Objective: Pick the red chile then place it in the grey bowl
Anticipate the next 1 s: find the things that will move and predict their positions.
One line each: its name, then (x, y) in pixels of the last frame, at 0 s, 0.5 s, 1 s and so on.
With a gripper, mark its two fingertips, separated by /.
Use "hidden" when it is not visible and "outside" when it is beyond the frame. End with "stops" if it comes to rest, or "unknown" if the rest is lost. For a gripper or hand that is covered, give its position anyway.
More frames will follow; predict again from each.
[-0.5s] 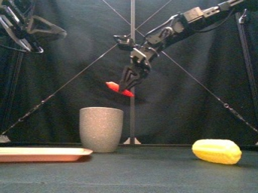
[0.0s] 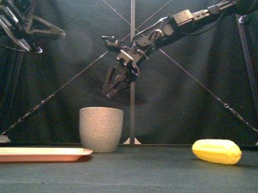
right gripper: (104, 94)/(109, 97) (135, 52)/(137, 61) (191, 23)/(187, 35)

